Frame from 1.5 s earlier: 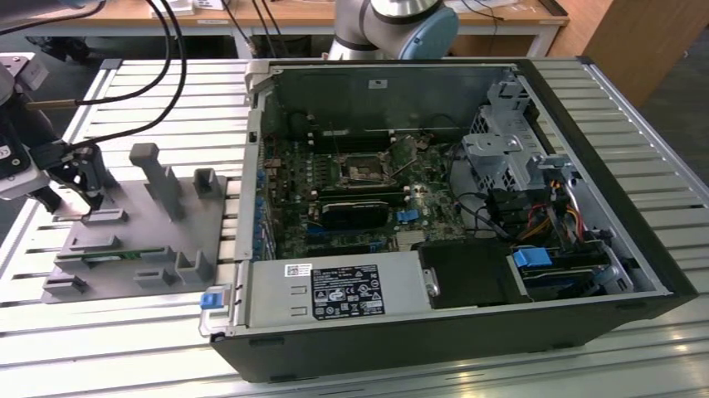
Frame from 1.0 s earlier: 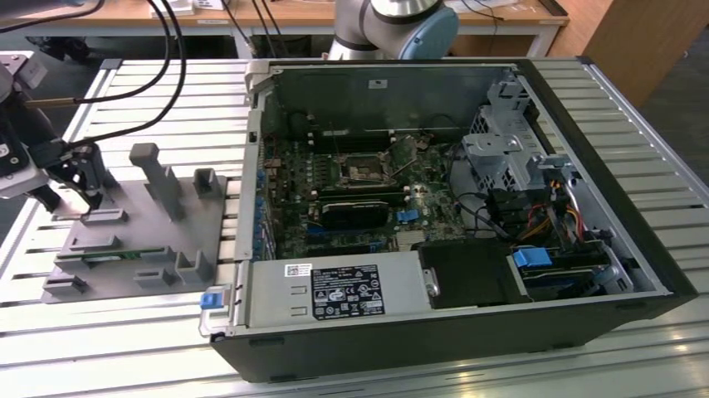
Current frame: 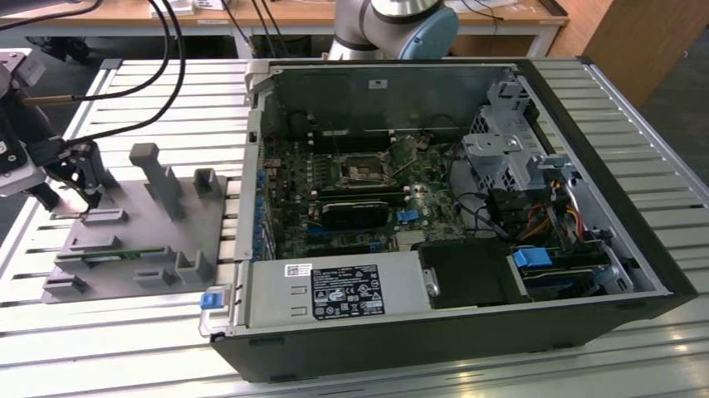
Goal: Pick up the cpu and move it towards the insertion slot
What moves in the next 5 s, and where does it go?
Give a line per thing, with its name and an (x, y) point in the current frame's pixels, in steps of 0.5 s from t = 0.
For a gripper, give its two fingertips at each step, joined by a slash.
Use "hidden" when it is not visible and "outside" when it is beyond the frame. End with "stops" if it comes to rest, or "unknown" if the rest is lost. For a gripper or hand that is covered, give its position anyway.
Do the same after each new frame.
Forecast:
square silver CPU: (70, 203) (69, 203) (68, 202) (67, 200) (65, 198) (64, 196) (61, 194) (59, 192) (57, 189) stops
gripper: (92, 202)/(56, 204) (92, 202)/(56, 204) (91, 201)/(55, 203) (90, 200)/(54, 202) (89, 198)/(53, 200) (86, 195)/(50, 197) (84, 193)/(47, 195) (82, 190)/(44, 192) (80, 187)/(42, 189) stops

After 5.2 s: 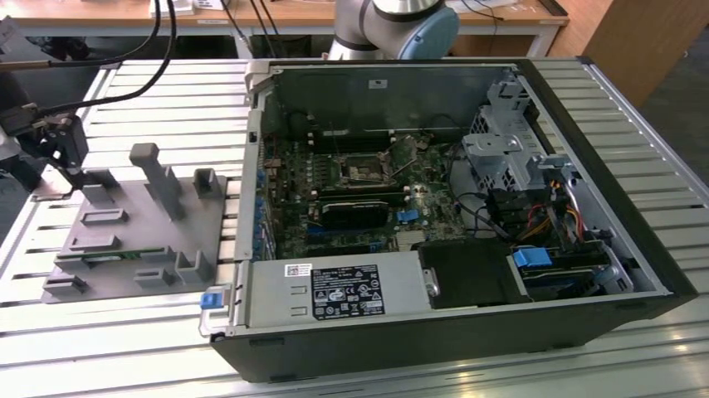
square silver CPU: (52, 185) (50, 183) (48, 180) (46, 178) (43, 175) (40, 172) (37, 169) (33, 166) (30, 163) (27, 159) (24, 155)
gripper: (76, 183)/(38, 185) (75, 182)/(37, 184) (73, 179)/(34, 181) (71, 177)/(32, 179) (69, 174)/(29, 176) (66, 171)/(27, 173) (64, 168)/(24, 170) (61, 165)/(20, 167) (59, 161)/(17, 163) (55, 157)/(14, 159) (52, 153)/(10, 155)

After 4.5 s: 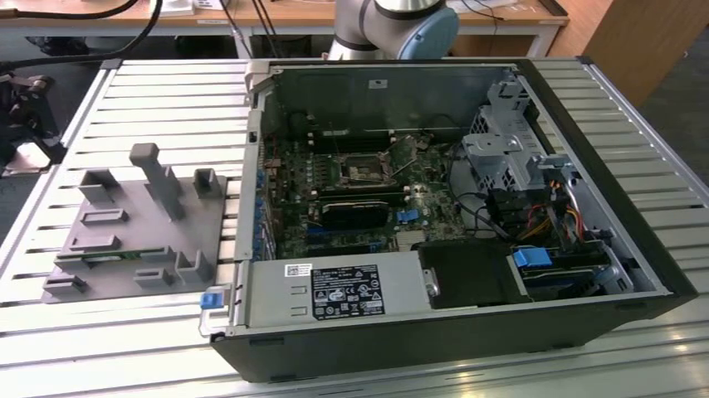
square silver CPU: (27, 159) (24, 155) (21, 151) (18, 147) (13, 142) (9, 137) (4, 131) (3, 126) (2, 122) (1, 118) (0, 115)
gripper: (55, 157)/(14, 159) (52, 153)/(10, 155) (49, 149)/(6, 151) (45, 145)/(2, 147) (41, 140)/outside (37, 135)/outside (32, 128)/outside (27, 122)/outside (22, 116)/outside stops

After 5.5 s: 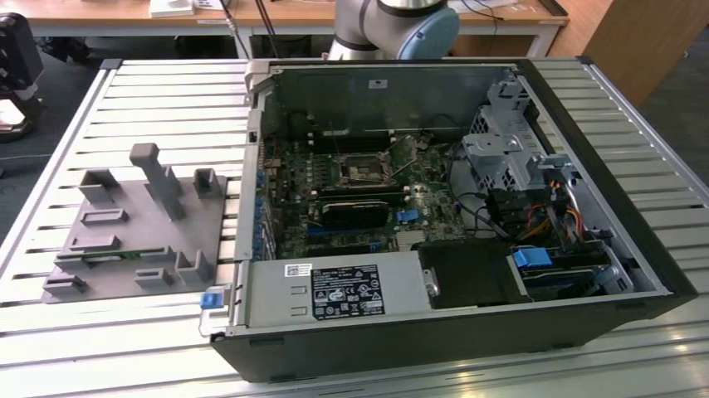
square silver CPU: (1, 114) (8, 114) (14, 115) (19, 115) (22, 115) (26, 115) (29, 115) (32, 115) (35, 115) (41, 114) (44, 114)
gripper: (32, 114)/outside (37, 114)/outside (43, 114)/outside (47, 114)/(1, 115) (51, 114)/(4, 115) (54, 114)/(8, 115) (57, 113)/(11, 115) (61, 113)/(15, 115) (65, 113)/(19, 115) (70, 113)/(24, 115) (75, 113)/(29, 114)

